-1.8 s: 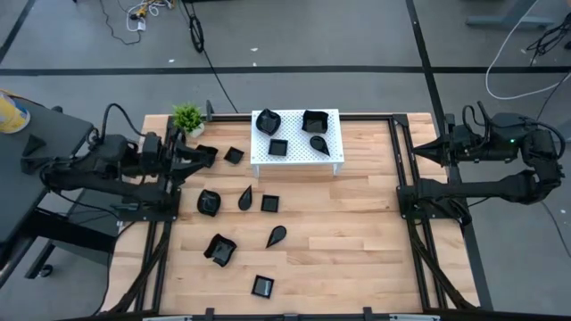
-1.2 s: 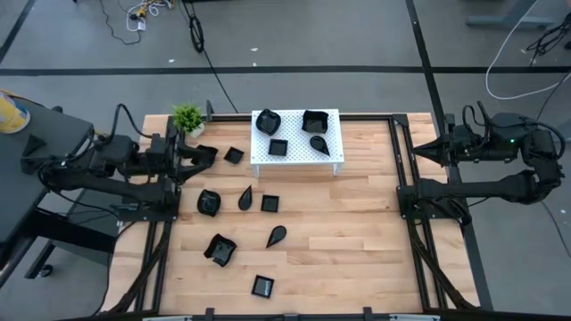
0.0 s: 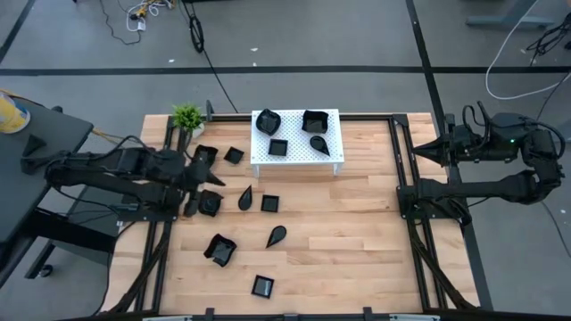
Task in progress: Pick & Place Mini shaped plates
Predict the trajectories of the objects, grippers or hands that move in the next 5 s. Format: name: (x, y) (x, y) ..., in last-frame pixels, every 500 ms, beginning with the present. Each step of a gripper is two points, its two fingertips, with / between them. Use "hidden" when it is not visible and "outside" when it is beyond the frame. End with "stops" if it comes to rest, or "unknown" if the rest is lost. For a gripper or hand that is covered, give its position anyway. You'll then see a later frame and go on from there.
robot's left gripper: (226, 185)/(224, 197) (228, 200)/(224, 212) (231, 214)/(225, 224) (228, 228)/(221, 237) (230, 236)/(223, 245) (230, 236)/(223, 245) (231, 234)/(225, 243) (229, 237)/(224, 244) (226, 237)/(224, 241) (226, 236)/(225, 238) (224, 235)/(223, 236)

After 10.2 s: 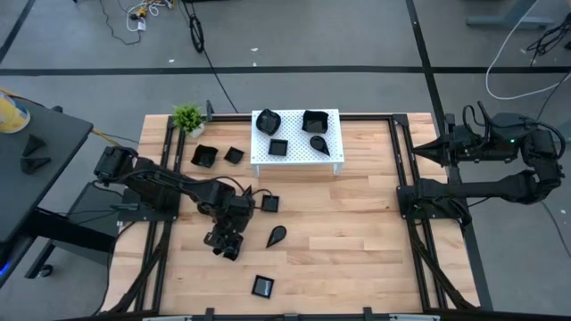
black wavy square bowl: (227, 244) (225, 243) (241, 223) (262, 193) (284, 156) (307, 119) (323, 102) (321, 103) (315, 111) (315, 114) (319, 116)
robot's left gripper: (231, 233)/(231, 233) (229, 232)/(228, 232) (242, 217)/(242, 217) (258, 175)/(258, 175) (273, 144)/(273, 144) (299, 112)/(299, 112) (314, 98)/(314, 98) (307, 103)/(307, 103) (304, 115)/(304, 115) (304, 117)/(304, 117) (308, 119)/(308, 119)

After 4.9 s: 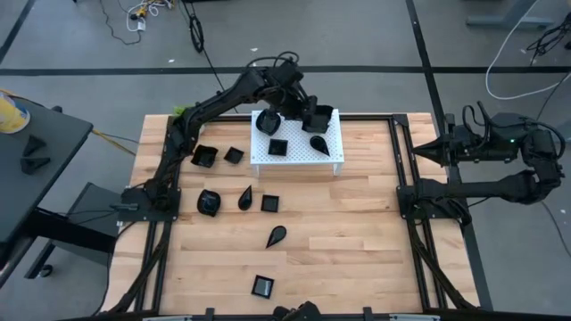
robot's left gripper: (308, 119)/(308, 119) (307, 118)/(307, 118) (307, 119)/(307, 119) (305, 121)/(305, 121) (306, 121)/(307, 121) (306, 120)/(308, 120) (305, 121)/(309, 121) (308, 121)/(311, 122) (304, 143)/(306, 145) (289, 173)/(289, 177) (297, 187)/(296, 191)

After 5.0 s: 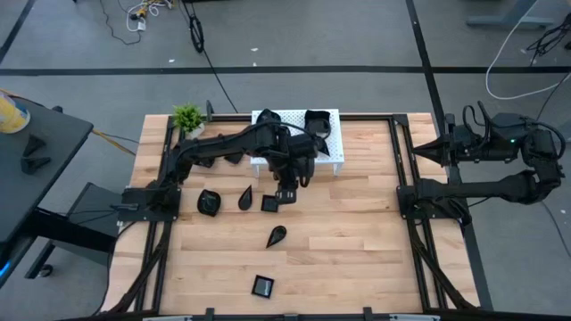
robot's left gripper: (297, 187)/(296, 191) (311, 205)/(310, 209) (291, 215)/(291, 219) (270, 216)/(271, 221) (259, 218)/(264, 227) (265, 228)/(272, 236) (268, 231)/(276, 238) stops

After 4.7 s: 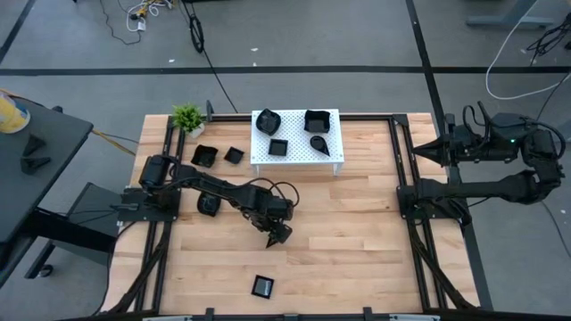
black teardrop dish: (277, 235) (277, 235) (277, 235) (277, 235) (277, 235) (277, 236) (277, 236) (277, 236) (280, 234) (289, 221) (299, 206)
robot's left gripper: (271, 231)/(279, 237) (272, 232)/(280, 238) (272, 233)/(279, 238) (271, 234)/(279, 239) (271, 235)/(277, 239) (273, 236)/(276, 238) (274, 236)/(275, 237) (274, 237)/(275, 237) (276, 235)/(276, 235) (283, 225)/(283, 225) (300, 190)/(300, 190)

